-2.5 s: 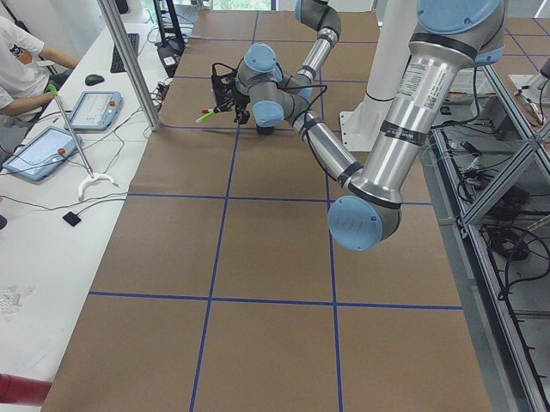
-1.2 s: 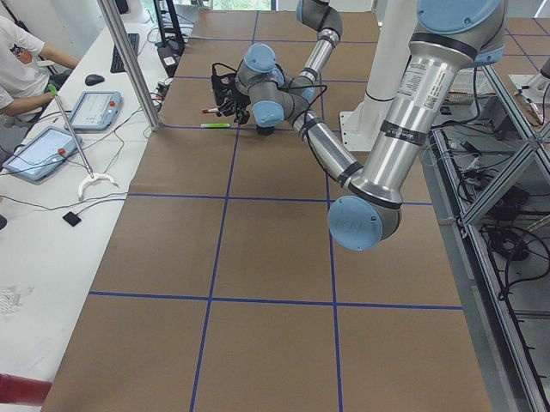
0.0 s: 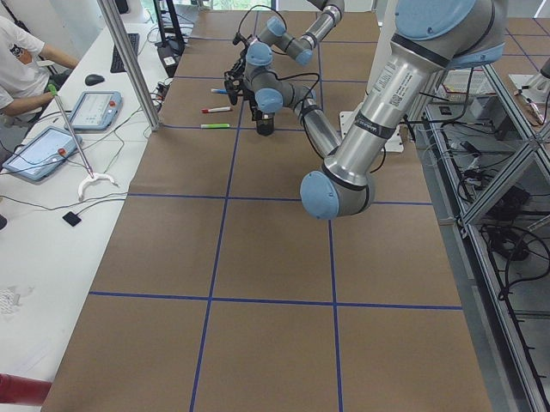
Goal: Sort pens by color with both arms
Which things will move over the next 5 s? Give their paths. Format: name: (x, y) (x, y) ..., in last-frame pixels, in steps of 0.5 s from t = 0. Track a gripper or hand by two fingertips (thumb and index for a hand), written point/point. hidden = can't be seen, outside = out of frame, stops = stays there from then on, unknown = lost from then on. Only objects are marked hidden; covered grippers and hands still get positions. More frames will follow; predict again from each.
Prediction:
robot's left gripper: (256, 120)/(249, 102) (266, 123)/(257, 107) (267, 123)/(257, 107) (263, 124)/(254, 107) (271, 120)/(258, 105) (275, 119)/(263, 106) (272, 119)/(261, 107) (271, 120)/(261, 109) (270, 120)/(261, 110) (267, 117)/(264, 113) (265, 114)/(262, 111)
robot's right gripper: (232, 82)/(233, 76) (248, 70)/(249, 66) (252, 56)/(253, 54) stops

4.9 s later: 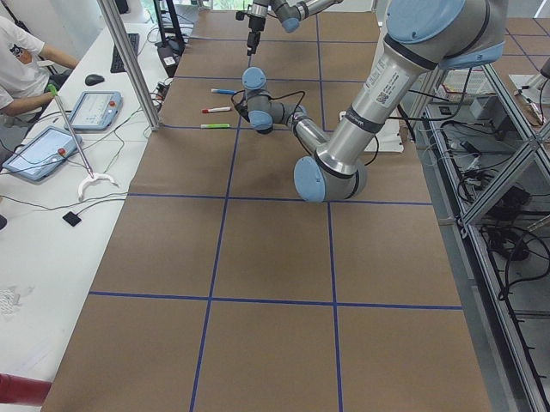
yellow highlighter pen: hidden hidden hidden hidden (210, 112) (206, 122) (202, 133) (200, 138) (201, 140) (204, 143) (206, 145)
robot's left gripper: (266, 116)/(263, 113) (261, 104)/(259, 101) (248, 96)/(246, 92) (220, 102)/(218, 98) (217, 122)/(216, 119) (211, 135)/(210, 131) (209, 135)/(209, 131) (208, 137)/(207, 134) (208, 138)/(207, 135) (210, 142)/(207, 133) (212, 137)/(211, 120)

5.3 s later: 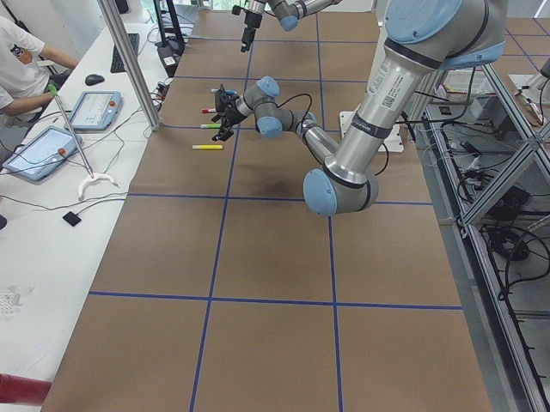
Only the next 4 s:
human hand: (52, 94)/(55, 98) (52, 94)/(55, 98) (52, 92)/(54, 98) (50, 86)/(53, 98) (48, 80)/(51, 99) (50, 82)/(54, 98) (53, 85)/(58, 98) (56, 89)/(62, 98) (57, 89)/(63, 98)
robot's left gripper: (214, 146)/(215, 129) (216, 196)/(224, 179) (235, 235)/(244, 214) (242, 243)/(250, 220) (243, 246)/(251, 222) (242, 246)/(250, 222) (241, 243)/(250, 220) stops
robot's right gripper: (243, 52)/(247, 51) (240, 44)/(243, 40) (253, 37)/(253, 30) (258, 36)/(257, 29) (259, 31)/(258, 24) (262, 29)/(260, 22) (265, 26)/(263, 19) (266, 26)/(264, 19) (264, 22)/(263, 15)

